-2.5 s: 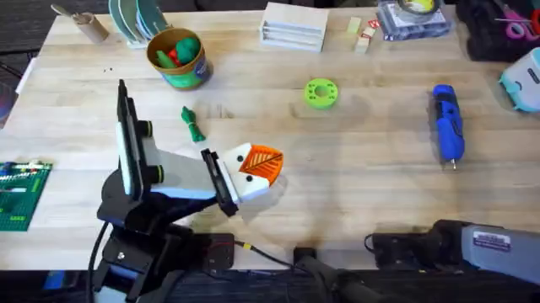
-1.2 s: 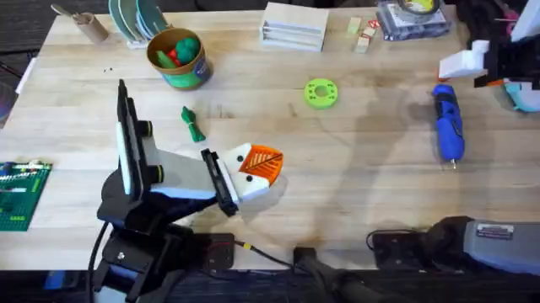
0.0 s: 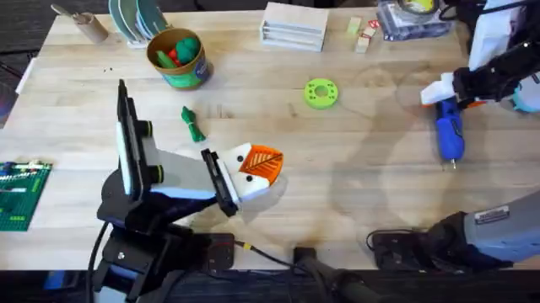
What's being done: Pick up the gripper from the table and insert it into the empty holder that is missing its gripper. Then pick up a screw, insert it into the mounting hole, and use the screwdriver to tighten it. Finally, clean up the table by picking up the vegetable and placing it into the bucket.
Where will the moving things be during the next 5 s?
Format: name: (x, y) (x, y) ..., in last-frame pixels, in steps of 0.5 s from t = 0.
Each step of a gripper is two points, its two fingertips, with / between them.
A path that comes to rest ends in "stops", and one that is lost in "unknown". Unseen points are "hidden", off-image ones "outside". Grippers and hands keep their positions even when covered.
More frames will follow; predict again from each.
blue electric screwdriver: (449, 125) (449, 125) (449, 124) (451, 119) (469, 95) (469, 55) (338, 42) (266, 48) (224, 66) (219, 69) (219, 77)
right gripper: (424, 105)/(468, 106) (426, 109)/(465, 110) (431, 109)/(462, 110) (438, 102)/(465, 106) (465, 69)/(490, 77) (473, 14)/(496, 22) (328, 8)/(344, 8) (245, 22)/(261, 9) (193, 52)/(211, 25) (189, 63)/(207, 37) (191, 70)/(209, 45)

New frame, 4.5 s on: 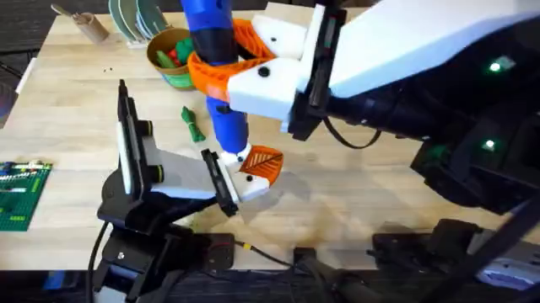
blue electric screwdriver: (219, 69) (219, 77) (218, 76) (219, 77) (221, 78) (244, 56) (301, 32) (363, 57) (364, 76) stops
left gripper: (282, 152)/(283, 157) (282, 152)/(283, 157) (282, 152)/(283, 157) (282, 152)/(283, 157) (282, 152)/(283, 157) (282, 152)/(283, 157) (282, 152)/(283, 157) (282, 152)/(283, 157) (282, 152)/(283, 157) (277, 144)/(289, 168) (272, 136)/(294, 177)
right gripper: (189, 63)/(207, 37) (191, 70)/(209, 45) (189, 67)/(208, 43) (190, 67)/(208, 43) (192, 68)/(210, 44) (219, 41)/(235, 27) (283, 18)/(295, 12) (346, 64)/(354, 41) (348, 87)/(356, 61) (339, 74)/(371, 30) (322, 55)/(366, 16)

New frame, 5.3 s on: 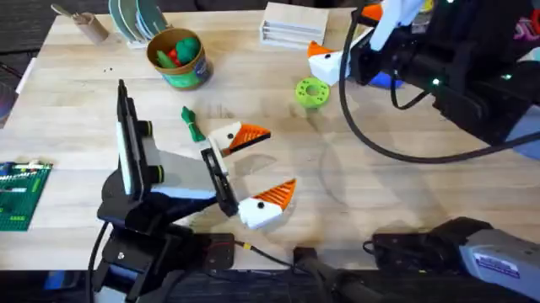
green toy vegetable bundle: (192, 124) (192, 124) hidden hidden hidden (192, 124) (193, 124) (195, 125) (189, 120) (170, 57) (163, 31)
left gripper: (271, 133)/(295, 178) (220, 119)/(260, 141) (181, 109)/(230, 113) (168, 113)/(219, 106) (167, 126)/(219, 109) (167, 136)/(220, 112) (173, 135)/(219, 115) (190, 133)/(205, 128) (182, 125)/(197, 121) (165, 57)/(180, 52) (158, 29)/(172, 24)
right gripper: (310, 44)/(354, 13) (305, 45)/(345, 19) (303, 45)/(342, 21) (303, 46)/(341, 21) (302, 47)/(341, 22) (302, 48)/(341, 24) (304, 53)/(340, 30) stops

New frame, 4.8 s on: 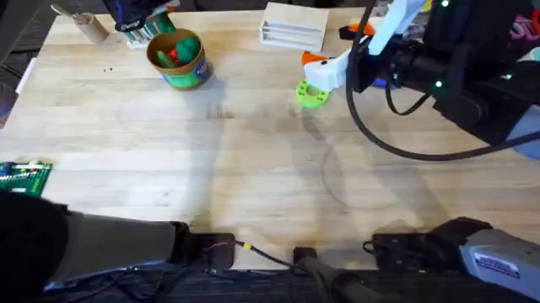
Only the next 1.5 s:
green toy vegetable bundle: (159, 19) (169, 49) stops
left gripper: (155, 16)/(170, 10) (162, 49)/(175, 44) (142, 59)/(197, 35) (116, 9)/(189, 8)

